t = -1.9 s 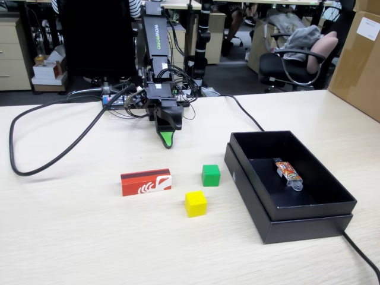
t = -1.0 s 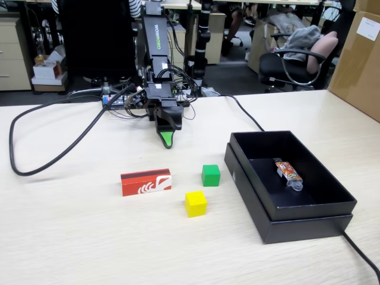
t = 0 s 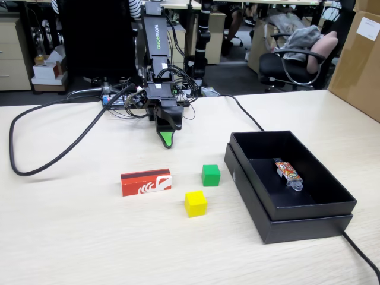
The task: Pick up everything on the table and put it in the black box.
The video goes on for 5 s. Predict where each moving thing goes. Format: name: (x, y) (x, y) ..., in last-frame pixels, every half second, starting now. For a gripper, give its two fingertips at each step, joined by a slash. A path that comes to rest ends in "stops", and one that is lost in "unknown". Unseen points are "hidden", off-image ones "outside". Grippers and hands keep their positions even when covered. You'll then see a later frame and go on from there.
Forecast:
green cube: (211, 176) (211, 176) (211, 176) (211, 176) (211, 176) (211, 176) (211, 176) (211, 176) (210, 174) (210, 159) (218, 96)
black robot gripper: (169, 148)/(179, 129) (169, 148)/(179, 129) (175, 128)/(185, 115) (186, 109)/(198, 100) (192, 127)/(206, 129) (199, 145)/(214, 159) (201, 156)/(215, 174) (203, 166)/(215, 185) (203, 170)/(212, 186) (203, 158)/(211, 170) (211, 103)/(222, 106)

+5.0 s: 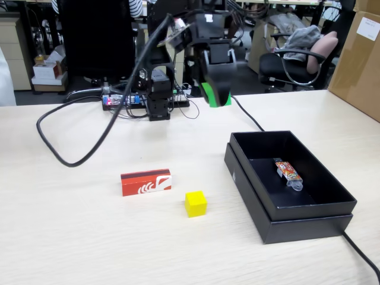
green cube: (218, 96) (259, 117) (261, 122) (253, 147) (249, 162) stops
red and white carton: (146, 182) (146, 182) (146, 182) (146, 182) (146, 182) (146, 182) (146, 182) (146, 182) (145, 182) (148, 170) (249, 110)
black robot gripper: (211, 103)/(222, 106) (251, 122)/(268, 125) (252, 127)/(270, 131) (249, 127)/(268, 131) (230, 126)/(249, 130) (184, 130)/(197, 137) (148, 146)/(152, 159) (141, 169)/(142, 188) (141, 178)/(141, 194) (143, 169)/(143, 182) (238, 115)/(252, 120)

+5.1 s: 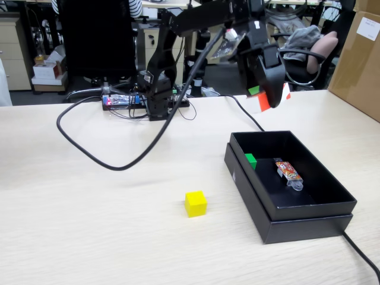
red and white carton: (269, 98) (268, 137) (266, 153) stops
yellow cube: (195, 204) (195, 204) (195, 204) (195, 204) (195, 204) (195, 204) (195, 203) (201, 189) (236, 139) (261, 122) (255, 149)
black robot gripper: (257, 105)/(274, 107) (257, 137)/(274, 146) (253, 144)/(272, 152) (242, 130)/(266, 128) (216, 162)/(235, 169) (192, 193)/(207, 206) (188, 199)/(199, 215) (195, 190)/(203, 201) (229, 144)/(244, 150) (254, 127)/(272, 131) (248, 151)/(264, 160)

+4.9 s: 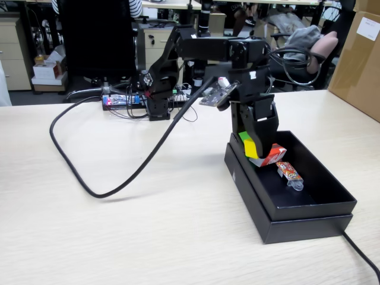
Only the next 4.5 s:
yellow cube: (254, 147) (258, 155) (271, 186) (274, 193) stops
black robot gripper: (247, 150)/(263, 158) (251, 156)/(268, 166) (243, 142)/(269, 143) (183, 136)/(200, 143) (164, 134)/(176, 136) (162, 139)/(170, 135) (164, 143)/(173, 132) stops

